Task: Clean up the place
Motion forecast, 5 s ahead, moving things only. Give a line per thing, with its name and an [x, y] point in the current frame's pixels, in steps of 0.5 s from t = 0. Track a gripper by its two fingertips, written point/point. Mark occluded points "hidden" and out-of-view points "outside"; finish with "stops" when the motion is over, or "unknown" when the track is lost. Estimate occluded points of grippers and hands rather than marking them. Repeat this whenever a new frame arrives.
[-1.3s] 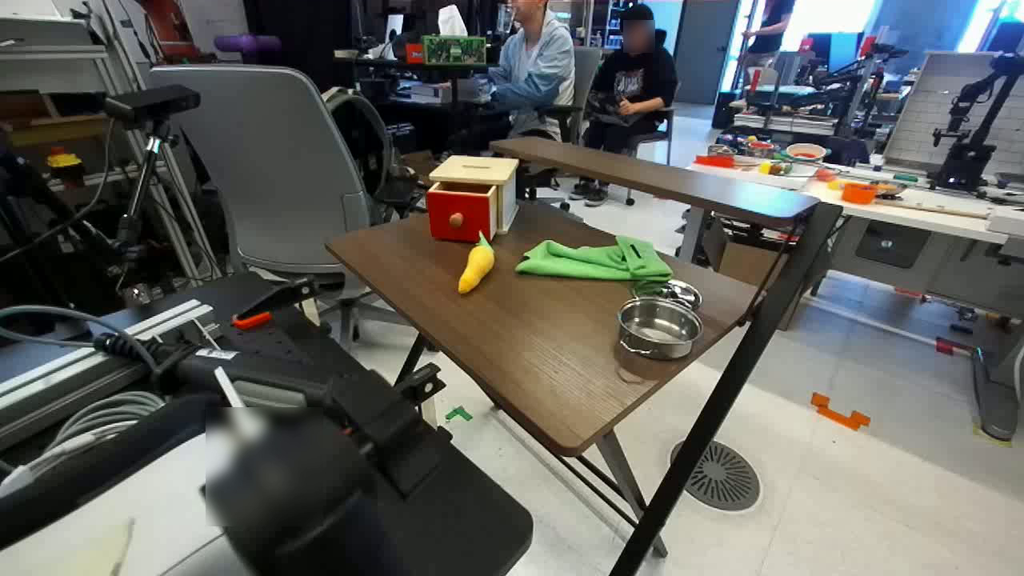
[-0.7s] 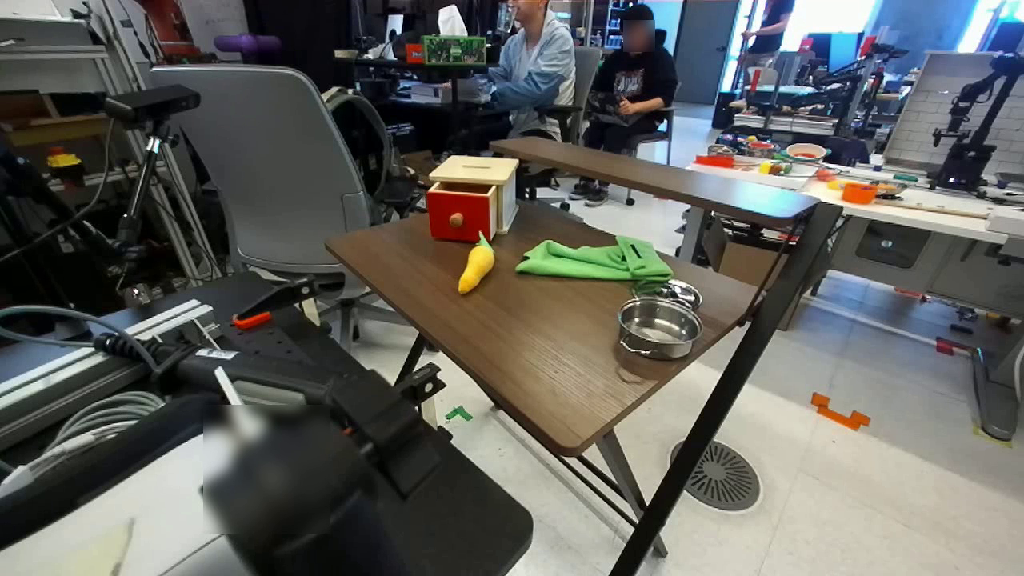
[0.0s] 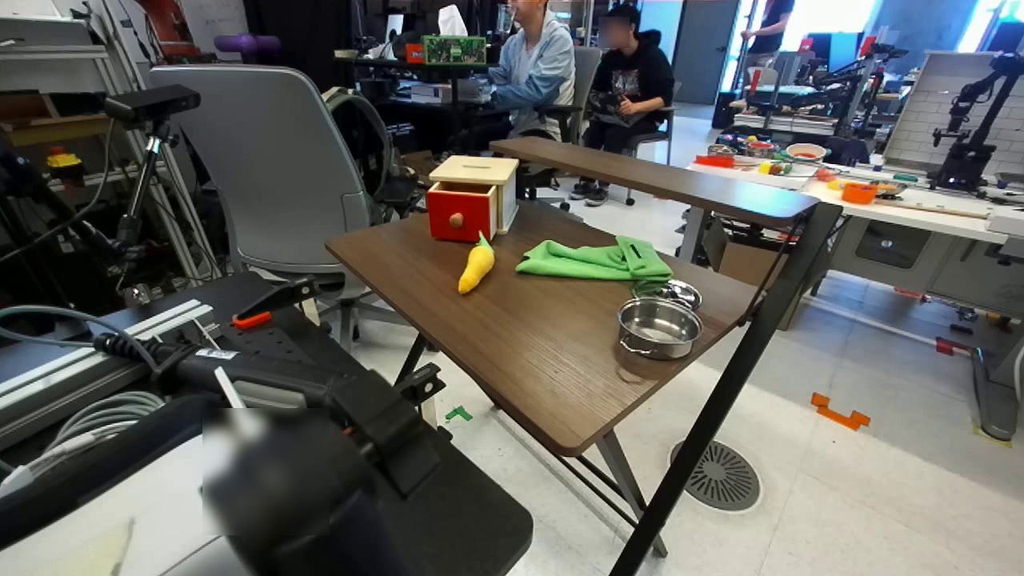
gripper: outside outside [466, 68]/[410, 73] [526, 161]/[476, 151] [542, 212]/[496, 196] [540, 240]/[498, 224] [538, 255]/[496, 239] [535, 260]/[493, 246] [523, 266]/[497, 258] [508, 262]/[503, 260] [508, 261]/[502, 259]

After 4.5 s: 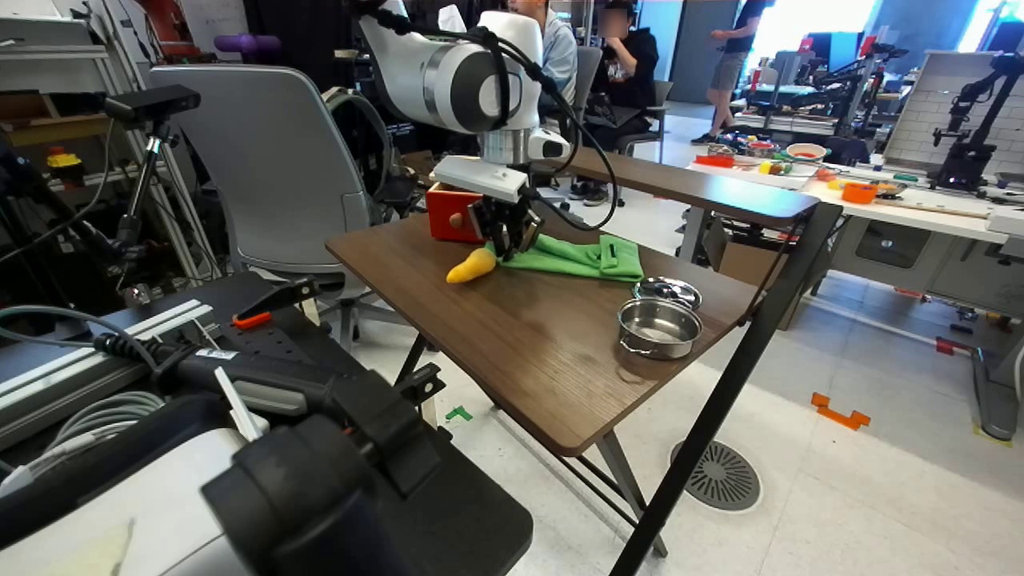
green cloth: [576, 258] [581, 252] [585, 247] [593, 250] [593, 262] [591, 267] [593, 269] stops
gripper: [509, 262]/[503, 260] [508, 261]/[502, 260] [525, 218]/[519, 217] [573, 196]/[566, 194] [563, 238]/[556, 235] [561, 243]/[553, 241] [586, 242]/[578, 240] [607, 265]/[599, 266] [624, 248]/[617, 250] [610, 264]/[604, 266] [613, 263]/[592, 272]

